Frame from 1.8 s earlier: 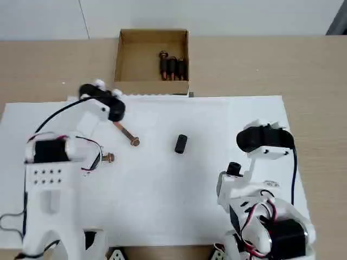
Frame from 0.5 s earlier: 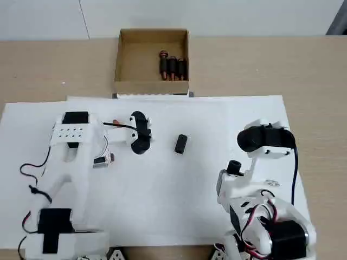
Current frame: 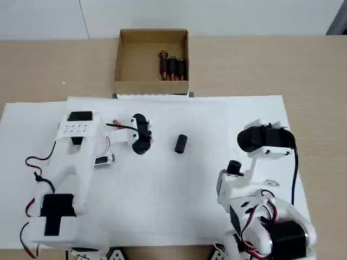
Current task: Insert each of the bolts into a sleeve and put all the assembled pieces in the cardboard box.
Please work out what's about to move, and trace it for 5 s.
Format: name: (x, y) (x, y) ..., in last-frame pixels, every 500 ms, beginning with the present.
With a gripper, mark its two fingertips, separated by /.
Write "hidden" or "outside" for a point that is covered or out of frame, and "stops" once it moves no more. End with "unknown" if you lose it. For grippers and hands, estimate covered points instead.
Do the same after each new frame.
copper bolt: (98, 158) hidden (120, 91) (108, 123) (105, 143) (113, 142) (123, 141) (143, 147) (145, 149) (152, 157) (159, 165)
black sleeve: (233, 169) (234, 166) (238, 164) hidden hidden hidden hidden (165, 162) (163, 165) stops
left gripper: (104, 161)/(104, 153) (105, 151)/(104, 144) (121, 109)/(117, 103) (116, 119)/(110, 115) (110, 135)/(103, 134) (113, 131)/(105, 133) (120, 128)/(112, 133) (141, 133)/(133, 137) (143, 134)/(135, 139) (149, 144)/(142, 148) (156, 155)/(148, 156)
right gripper: (224, 171)/(240, 174) (226, 167)/(241, 171) (229, 162)/(245, 166) (231, 167)/(246, 168) (217, 167)/(231, 165) (192, 163)/(205, 158) (169, 162)/(182, 154) (159, 167)/(171, 158) (157, 170)/(169, 160) stops

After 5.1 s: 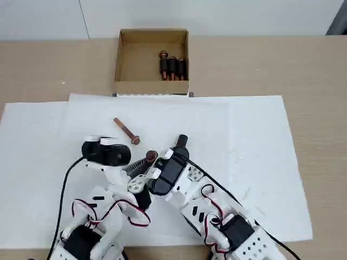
copper bolt: (160, 166) hidden hidden hidden (182, 63) hidden hidden hidden (170, 70) stops
black sleeve: (162, 167) hidden hidden (207, 151) hidden hidden hidden hidden (171, 70) stops
left gripper: (158, 157)/(150, 158) (139, 145)/(131, 146) (123, 138)/(116, 138) (121, 148)/(115, 147) (122, 151)/(117, 150) stops
right gripper: (157, 171)/(169, 161) (164, 167)/(176, 157) (176, 160)/(188, 153) (197, 140)/(210, 136) (182, 88)/(195, 84) (172, 69)/(184, 63) (166, 72)/(176, 64) (165, 71)/(177, 62) (164, 69)/(179, 59) (168, 71)/(186, 62) (173, 105)/(192, 99)

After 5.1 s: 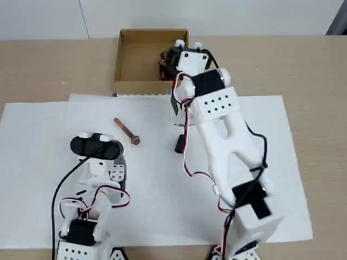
black sleeve: (181, 144) (181, 144) (181, 144) (180, 144) (175, 134) hidden (233, 129) (234, 148) (236, 165) stops
left gripper: (120, 151)/(115, 150) (120, 151)/(115, 150) (120, 151)/(115, 150) (120, 151)/(115, 150) (120, 151)/(115, 150) (120, 147)/(114, 146) (119, 136)/(107, 132) (121, 124)/(104, 120) (127, 120)/(107, 120) (131, 125)/(111, 130) (129, 128)/(115, 137)
right gripper: (175, 113)/(193, 107) (171, 126)/(191, 120) (169, 136)/(189, 132) (171, 143)/(187, 141) (168, 136)/(182, 134) (181, 115)/(195, 114) (210, 121)/(225, 123) (225, 150)/(240, 154) (227, 167)/(242, 172) stops

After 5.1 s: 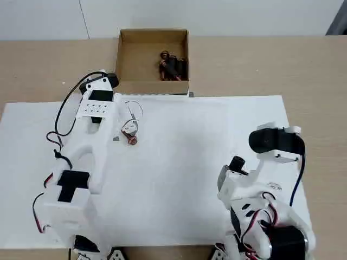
copper bolt: (125, 131) (118, 133) (112, 134) (105, 135) (100, 140) (104, 146) (104, 146) (104, 146) (103, 147) (102, 148) (101, 149)
left gripper: (129, 129)/(115, 139) (122, 130)/(113, 139) (115, 132)/(110, 139) (108, 133)/(106, 140) (102, 127)/(98, 139) (107, 128)/(93, 139) (110, 141)/(92, 138) (103, 148)/(95, 136) (103, 151)/(99, 137) (107, 151)/(104, 140) (111, 151)/(108, 144)

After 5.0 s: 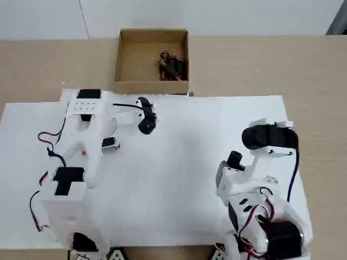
copper bolt: (101, 149) hidden hidden (108, 146) (103, 146) (115, 145) (132, 144) (148, 144) (153, 150) (166, 164) (169, 168)
black sleeve: (234, 160) (235, 159) (236, 159) (235, 167) hidden hidden hidden (170, 169) (169, 168) (170, 171) (170, 172)
left gripper: (111, 151)/(108, 144) (122, 135)/(119, 128) (130, 125)/(125, 119) (120, 135)/(113, 133) (106, 138)/(98, 138) (116, 136)/(107, 138) (131, 133)/(122, 136) (147, 131)/(137, 135) (152, 136)/(142, 139) (166, 152)/(156, 154) (167, 157)/(157, 153)
right gripper: (224, 161)/(240, 167) (225, 161)/(242, 165) (226, 161)/(243, 165) (226, 167)/(242, 168) (210, 159)/(224, 156) (194, 162)/(207, 156) (179, 169)/(192, 161) (164, 175)/(176, 165) stops

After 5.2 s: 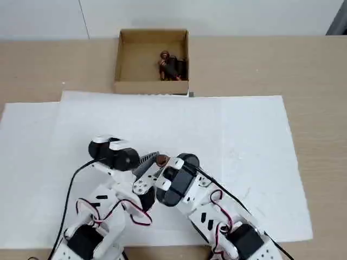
copper bolt: (170, 170) (176, 166) (187, 161) (210, 152) (213, 142) (209, 95) (191, 51) hidden hidden hidden hidden
black sleeve: (170, 172) (176, 167) (181, 163) hidden hidden (209, 96) (187, 52) (162, 44) hidden hidden hidden
left gripper: (167, 159)/(158, 152) (145, 146)/(138, 142) (127, 138)/(121, 137) (122, 151)/(117, 149) (118, 150)/(113, 149) (104, 148)/(100, 149) stops
right gripper: (164, 177)/(176, 167) (169, 173)/(182, 163) (179, 166)/(192, 157) (200, 154)/(214, 148) (203, 141)/(218, 138) (200, 97)/(215, 94) (179, 55)/(193, 52) (157, 51)/(169, 46) (150, 56)/(162, 49) (160, 51)/(174, 44) (170, 45)/(187, 39)

